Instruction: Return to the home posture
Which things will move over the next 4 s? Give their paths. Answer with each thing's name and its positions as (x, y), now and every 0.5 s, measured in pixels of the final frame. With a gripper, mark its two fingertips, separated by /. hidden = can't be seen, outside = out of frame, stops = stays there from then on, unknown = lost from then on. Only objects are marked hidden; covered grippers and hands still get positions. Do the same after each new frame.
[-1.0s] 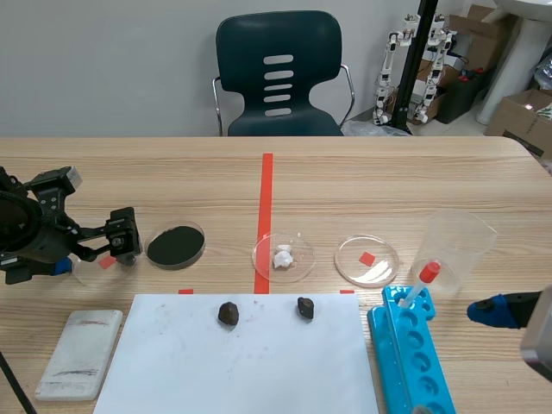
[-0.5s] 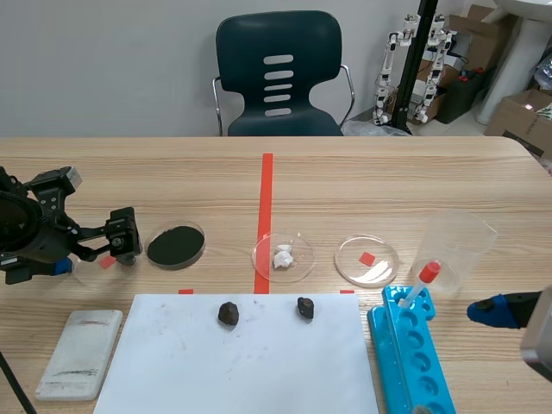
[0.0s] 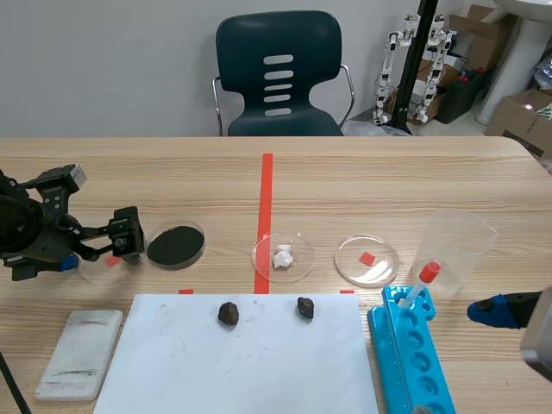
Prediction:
robot's left gripper: (79, 261)/(138, 245) (58, 252)/(121, 239) outside/(71, 226) outside/(48, 272) outside/(89, 342) outside/(91, 331) stops

